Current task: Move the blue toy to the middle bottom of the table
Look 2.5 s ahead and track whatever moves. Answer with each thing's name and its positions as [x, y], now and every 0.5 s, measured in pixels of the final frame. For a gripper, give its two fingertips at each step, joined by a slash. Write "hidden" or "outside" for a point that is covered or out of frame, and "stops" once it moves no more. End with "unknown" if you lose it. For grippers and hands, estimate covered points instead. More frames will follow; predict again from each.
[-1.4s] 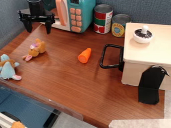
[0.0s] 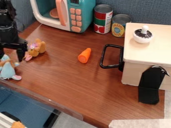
blue plush toy: [7, 68] [7, 68] [7, 68] [16, 73] [37, 83] [43, 87]
black robot gripper: [1, 59]/[21, 61] [1, 63]/[15, 65] [1, 68]/[10, 69] [11, 71]/[18, 73] [31, 80]/[38, 82] [36, 83]/[45, 87]

